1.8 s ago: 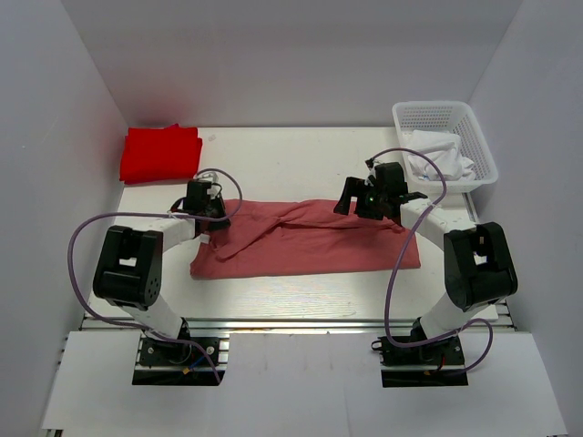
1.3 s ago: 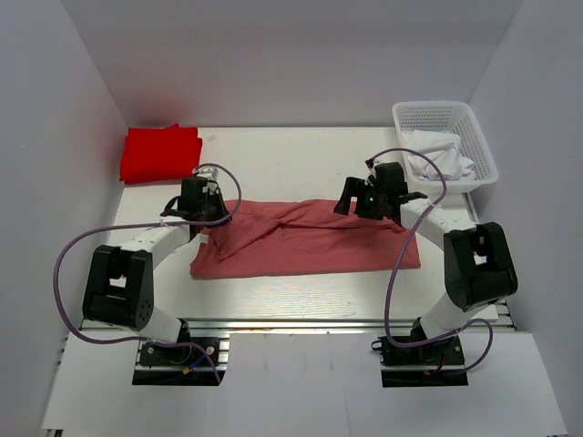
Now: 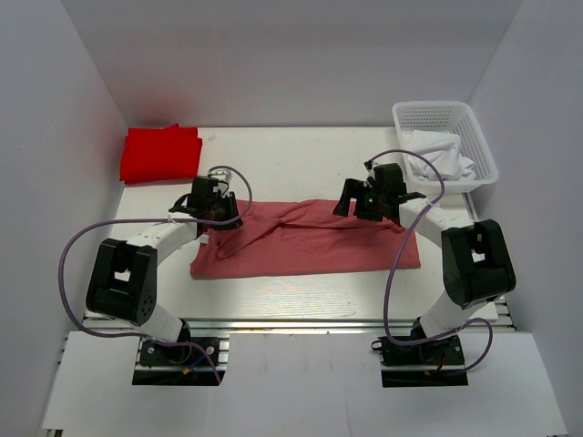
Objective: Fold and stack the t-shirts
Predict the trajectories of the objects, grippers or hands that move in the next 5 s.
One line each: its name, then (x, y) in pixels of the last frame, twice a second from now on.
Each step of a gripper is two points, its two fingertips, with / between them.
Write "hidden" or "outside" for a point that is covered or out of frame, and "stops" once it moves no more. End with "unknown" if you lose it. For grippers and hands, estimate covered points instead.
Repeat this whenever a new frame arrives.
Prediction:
salmon-pink t-shirt: (303, 239) (303, 239) (302, 234) (300, 232) (297, 230) stops
robot's left gripper: (235, 223)/(243, 223) (224, 222)/(236, 220) (224, 215)/(234, 213) (221, 211)/(230, 208) stops
robot's right gripper: (335, 212)/(357, 215) (338, 214)/(360, 217) (369, 212)/(393, 221) (401, 210)/(426, 221) (394, 233)/(416, 241) (393, 235)/(408, 241) (402, 228)/(403, 229) (401, 224)/(407, 226) (395, 218)/(411, 224) (398, 223)/(405, 227) (412, 199)/(412, 199)

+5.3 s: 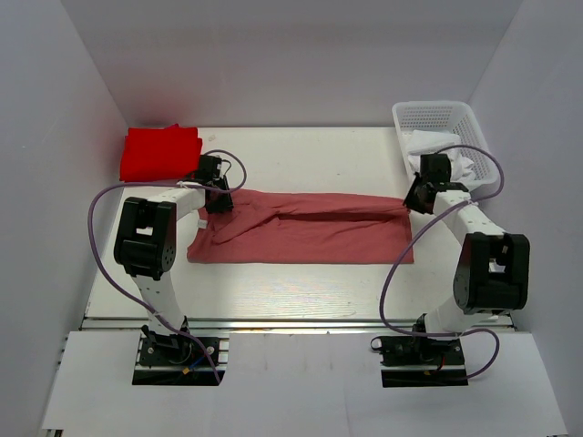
salmon-pink t-shirt: (299, 227) (298, 228) (296, 229) (293, 228) (280, 227) (259, 233) (263, 235) (267, 235) (276, 217) (278, 212) (279, 212)
robot's left gripper: (221, 210)/(230, 208) (220, 211)/(230, 208) (211, 196)/(237, 189) (242, 202)/(264, 194) (286, 150)/(302, 147) (316, 155)/(332, 154) (254, 109)/(281, 105) (239, 166)/(261, 160) (284, 147)/(302, 144) (286, 141)/(307, 139) (233, 184)/(259, 180)
robot's right gripper: (411, 206)/(411, 206) (402, 216)/(420, 224) (367, 192)/(391, 198) (352, 216)/(375, 223) (299, 281)/(315, 267) (275, 299)/(282, 279) (299, 240)/(324, 229) (338, 229)/(365, 232) (335, 231)/(361, 232) (321, 236)/(345, 233) (302, 272)/(320, 265)

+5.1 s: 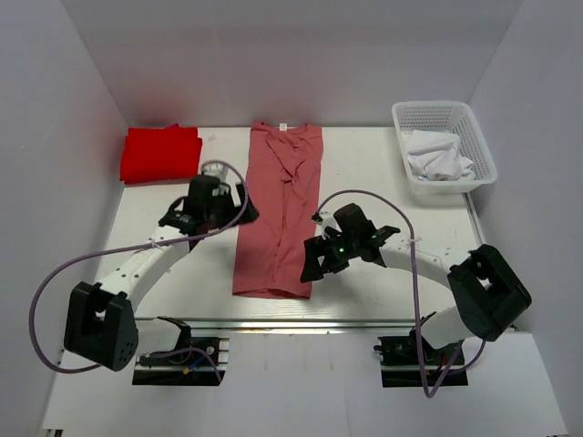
salmon-pink t-shirt: (279, 212) (279, 212) (279, 212) (280, 214) (282, 195) (282, 186) (281, 180) stops
robot's left gripper: (232, 219)/(258, 213) (224, 291)/(248, 282) (237, 292)/(246, 289) (242, 295)/(242, 295) (250, 251)/(250, 251) (251, 198)/(251, 198) (252, 179)/(252, 179) (246, 179)/(260, 175) (235, 170)/(257, 164) (217, 218)/(242, 211) (208, 238)/(234, 230)
robot's right gripper: (301, 279)/(318, 272) (298, 296)/(313, 291) (303, 295)/(303, 295) (310, 295)/(310, 295) (303, 249)/(303, 249) (311, 204)/(311, 204) (315, 183)/(315, 183) (308, 175)/(317, 175) (313, 162)/(332, 162) (274, 192)/(291, 182) (262, 175)/(281, 170)

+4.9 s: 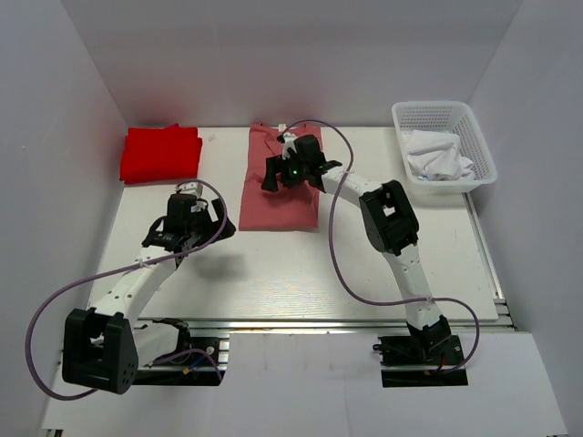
salmon-pink t-shirt: (281, 178) (281, 178) (281, 178) (281, 178) (283, 184) (285, 198) (287, 217) (288, 215) (288, 209) stops
robot's left gripper: (208, 236)/(234, 228) (209, 241)/(235, 233) (221, 229)/(242, 224) (237, 227)/(245, 225) (246, 227)/(246, 227) (242, 230)/(242, 230) (238, 224)/(238, 224) (238, 189)/(238, 189) (242, 176)/(242, 176) (227, 177)/(250, 168) (244, 193)/(265, 185)
robot's right gripper: (263, 186)/(281, 180) (282, 157)/(302, 156) (311, 199)/(334, 196) (303, 222)/(320, 222) (311, 226)/(311, 226) (319, 233)/(319, 233) (325, 225)/(325, 225) (325, 191)/(325, 191) (319, 176)/(319, 176) (307, 163)/(324, 166) (301, 174)/(317, 172)

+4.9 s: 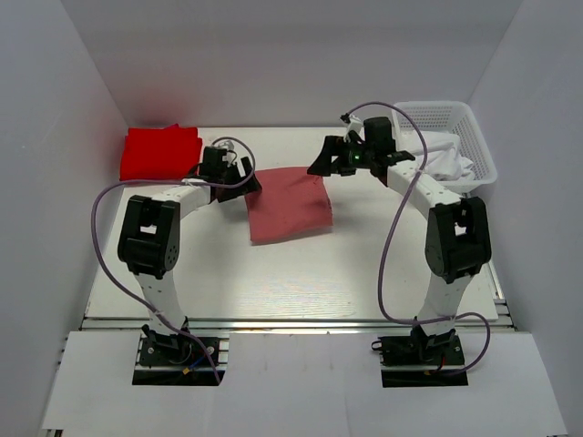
salmon-pink t-shirt: (288, 204) (288, 205) (288, 206) (288, 205) (289, 204) (291, 204) (289, 199) (261, 178) (219, 156) (187, 135) (174, 143)
robot's left gripper: (238, 195)/(260, 187) (253, 164)/(273, 159) (262, 179)/(280, 174) (248, 156)/(270, 153) (242, 213)/(264, 208) (248, 208)/(267, 205) (269, 203)/(271, 203) (243, 158)/(246, 159) (205, 136)/(207, 137) (171, 113)/(174, 114) (142, 130)/(145, 130)
robot's right gripper: (307, 171)/(324, 170) (293, 167)/(307, 167) (295, 173)/(308, 178) (301, 157)/(314, 156) (300, 214)/(309, 218) (303, 205)/(313, 206) (317, 196)/(331, 193) (334, 196)/(354, 193) (337, 198)/(358, 196) (333, 193)/(354, 190) (331, 188)/(352, 186)

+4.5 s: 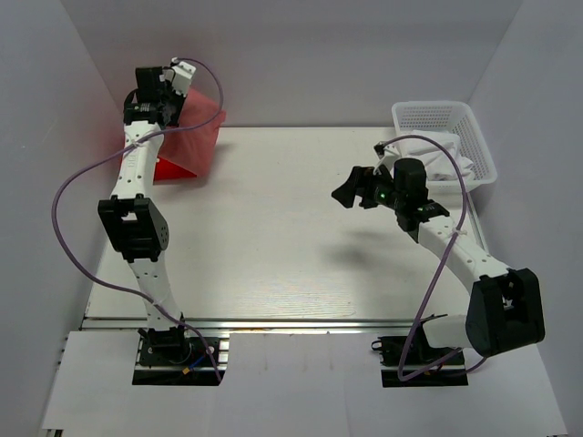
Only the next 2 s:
salmon-pink t-shirt: (187, 135) (173, 143) (160, 152) stops
robot's left gripper: (171, 113)/(174, 114) (142, 130)/(145, 130) (111, 135)/(139, 138) (147, 120)/(176, 120) (236, 171)/(266, 174)
robot's right gripper: (333, 193)/(354, 190) (331, 188)/(352, 186) (328, 191)/(348, 190) (329, 193)/(350, 192) (342, 223)/(364, 223)

